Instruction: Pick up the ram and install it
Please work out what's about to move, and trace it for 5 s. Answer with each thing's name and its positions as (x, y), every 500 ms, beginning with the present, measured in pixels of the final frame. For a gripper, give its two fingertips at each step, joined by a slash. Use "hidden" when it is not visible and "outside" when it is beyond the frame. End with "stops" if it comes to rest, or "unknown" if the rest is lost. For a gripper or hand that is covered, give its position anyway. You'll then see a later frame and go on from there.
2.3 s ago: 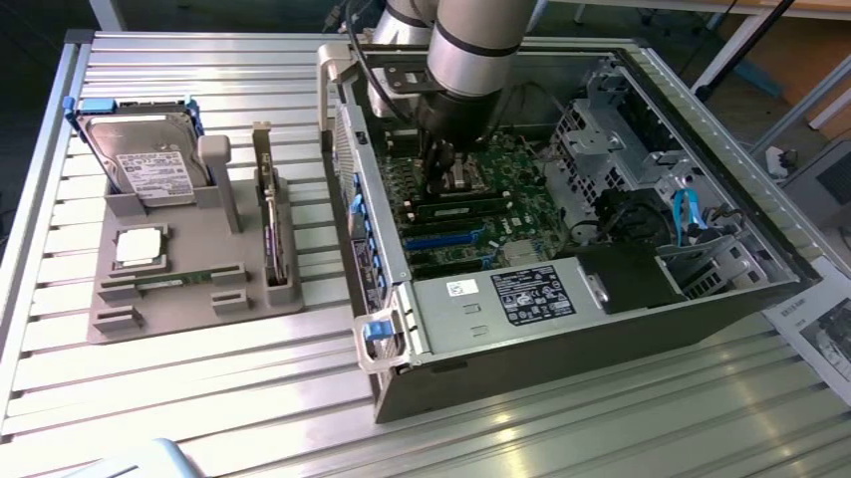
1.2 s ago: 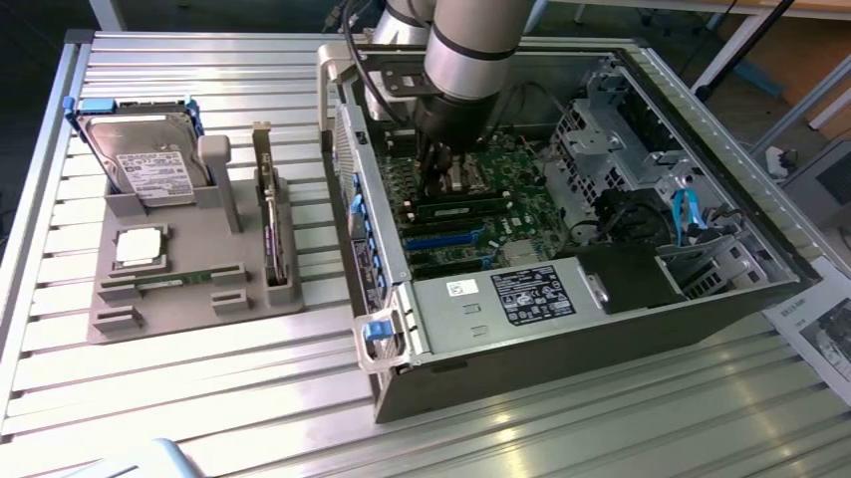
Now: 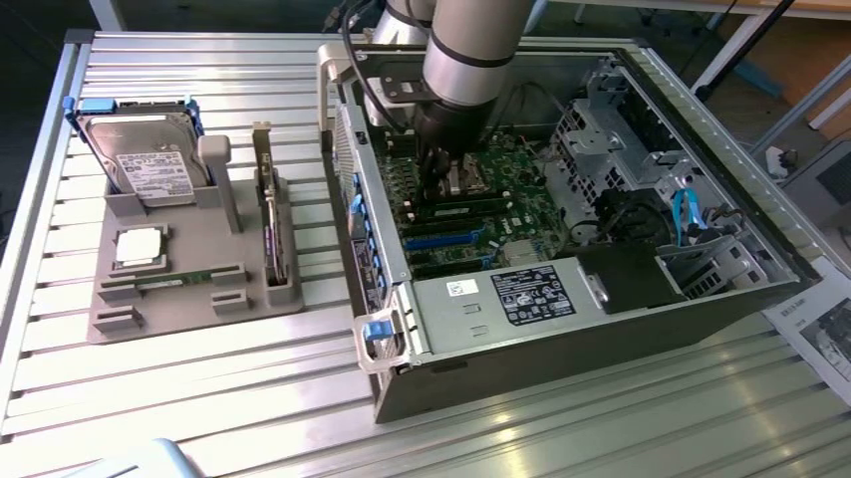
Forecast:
black robot gripper: (425, 211)/(425, 207) (425, 214)/(425, 210) (424, 215)/(424, 211) (425, 212)/(425, 208) (426, 209)/(426, 205) (426, 206)/(426, 202) (427, 203)/(427, 199) (429, 195)/(429, 191) (431, 186)/(431, 182) (433, 179)/(433, 175) (438, 174)/(438, 170)

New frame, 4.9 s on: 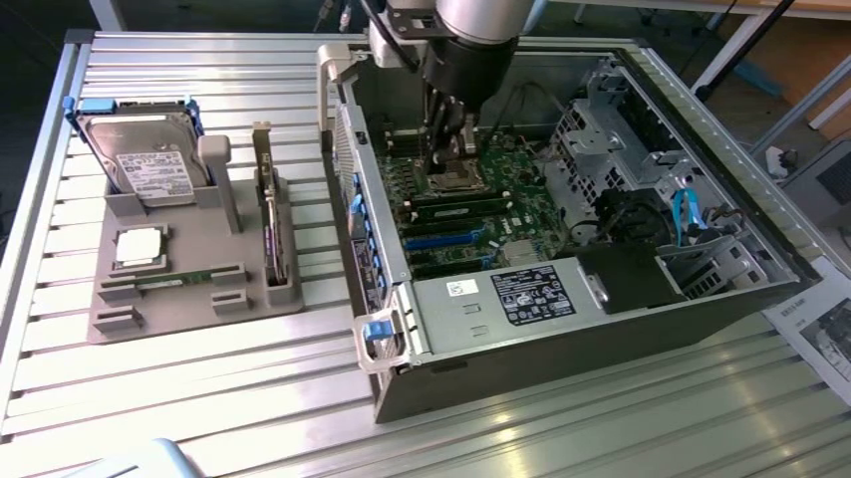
black robot gripper: (435, 174)/(435, 170) (450, 172)/(450, 168) (464, 171)/(464, 167) (474, 171)/(474, 167) (483, 170)/(483, 166) (489, 168)/(489, 164) (492, 167)/(492, 163) (492, 167)/(492, 163) (493, 164)/(493, 160) (499, 153)/(499, 149) (504, 143)/(504, 139)

